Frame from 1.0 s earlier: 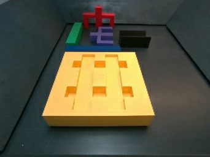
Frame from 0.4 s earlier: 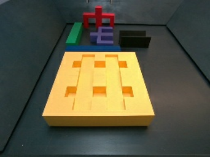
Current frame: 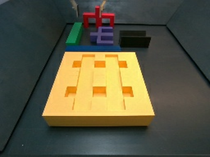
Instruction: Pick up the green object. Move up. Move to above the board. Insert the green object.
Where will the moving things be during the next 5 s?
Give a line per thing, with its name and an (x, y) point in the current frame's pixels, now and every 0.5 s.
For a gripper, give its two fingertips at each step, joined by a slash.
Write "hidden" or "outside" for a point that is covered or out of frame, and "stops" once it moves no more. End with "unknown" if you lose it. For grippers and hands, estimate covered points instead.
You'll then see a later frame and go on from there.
green rectangular bar: (75, 35) (75, 35) (75, 35) (75, 35) (73, 35) (71, 35) (70, 35) (68, 29) hidden hidden hidden
robot gripper: (77, 17)/(100, 17) (68, 27)/(89, 27) (65, 32)/(85, 33) (63, 35)/(82, 36) (68, 35)/(77, 36) (66, 35)/(76, 36) (64, 35)/(74, 36) (63, 27)/(73, 28) outside outside outside

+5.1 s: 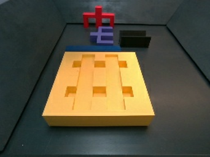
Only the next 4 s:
green rectangular bar: hidden hidden hidden hidden (82, 41) (83, 59) (85, 71) (85, 76) (83, 77)
robot gripper: outside outside outside outside (74, 36)/(95, 39) (74, 56)/(94, 58) (77, 68)/(95, 69) (77, 73)/(95, 74) (74, 74)/(92, 75)

